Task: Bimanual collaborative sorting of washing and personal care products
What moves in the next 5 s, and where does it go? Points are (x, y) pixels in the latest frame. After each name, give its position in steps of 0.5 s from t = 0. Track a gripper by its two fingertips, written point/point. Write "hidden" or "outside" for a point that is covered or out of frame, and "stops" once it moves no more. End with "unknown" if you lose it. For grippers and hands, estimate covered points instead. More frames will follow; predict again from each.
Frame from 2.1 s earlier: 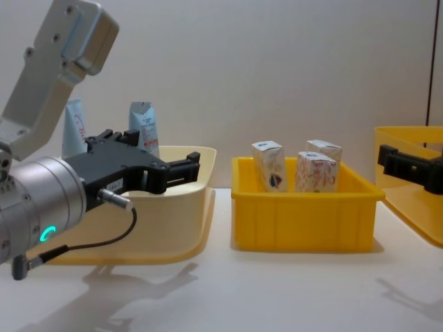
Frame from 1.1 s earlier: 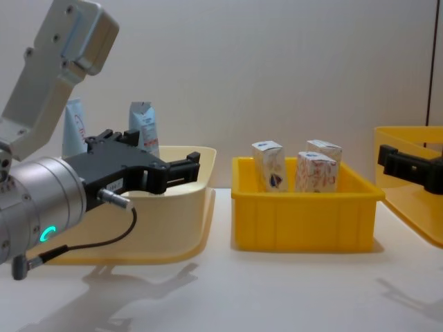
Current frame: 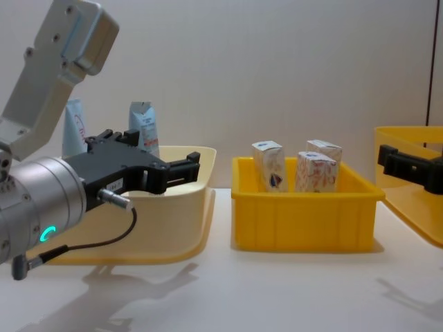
blue and white tube: (146, 158) (146, 158) (146, 158) (146, 158) (146, 158) (146, 158) (149, 158) (159, 155) (185, 105) (210, 55) (268, 45)
left gripper: (134, 138)/(195, 165) (118, 135)/(180, 156) (117, 132)/(176, 145) (115, 129)/(172, 134) (124, 134)/(179, 138) (131, 144)/(185, 148) (142, 147)/(177, 150) (156, 146)/(173, 147) (184, 91)/(200, 91) (211, 35)/(227, 34) (270, 22)/(286, 19)

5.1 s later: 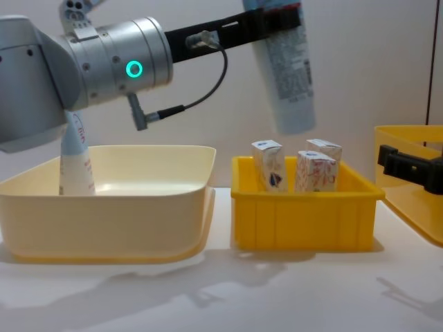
blue and white tube: (280, 43) (286, 51) (293, 59) (295, 63) (294, 64) (294, 64) (291, 64) (314, 60) (353, 54) (392, 47) hidden
left gripper: (282, 19)/(298, 16) (289, 30)/(305, 27) (296, 40)/(311, 37) (298, 45)/(313, 43) (297, 47)/(312, 45) (297, 47)/(312, 45) (297, 47)/(313, 45) (293, 47)/(317, 44) (287, 47)/(324, 43) (281, 46)/(331, 42) (281, 46)/(331, 42)
right gripper: (383, 156)/(442, 152) (379, 151)/(440, 145) (375, 145)/(438, 138) (350, 137)/(410, 127) (311, 129)/(364, 115) (281, 128)/(331, 112) (270, 124)/(303, 113) (292, 117)/(314, 109) (330, 107)/(353, 101) (368, 97)/(392, 93) outside

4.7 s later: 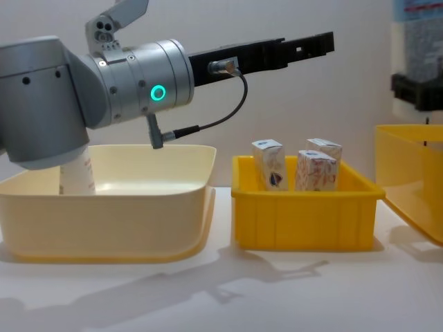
left gripper: (281, 46)/(331, 42) (281, 46)/(331, 42) (281, 46)/(331, 42) (281, 46)/(331, 42) (281, 46)/(331, 42) (281, 46)/(331, 42) (281, 46)/(331, 42) (279, 50)/(329, 46) (250, 70)/(302, 73) (204, 101)/(259, 114) (157, 132)/(216, 156)
right gripper: (395, 84)/(419, 80) outside outside outside outside outside outside outside outside outside (429, 72)/(442, 73)

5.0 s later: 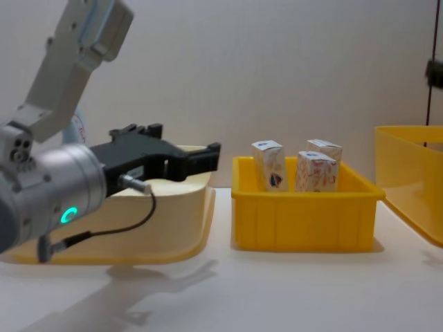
pink patterned soap box: (316, 187) (316, 187) (316, 187) (316, 187) (316, 187) (315, 187) (314, 187) (311, 182) (319, 150) (343, 100) hidden
left gripper: (157, 132)/(216, 156) (134, 138)/(195, 165) stops
right gripper: (429, 72)/(442, 73) (393, 136)/(442, 133) (383, 156)/(442, 152) (366, 152)/(429, 146) (330, 148)/(390, 140) (306, 154)/(361, 146) (298, 164)/(341, 158) (299, 164)/(325, 159) (309, 129)/(335, 125) (334, 77)/(361, 74) outside

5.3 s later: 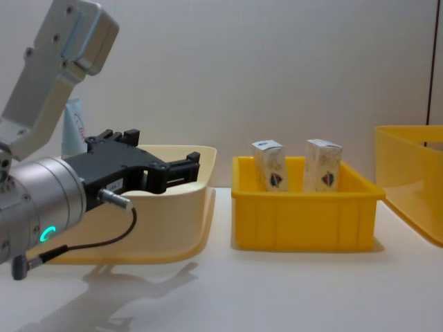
right gripper: outside outside outside outside outside outside outside outside outside (406, 129)/(442, 127) (383, 156)/(442, 152)

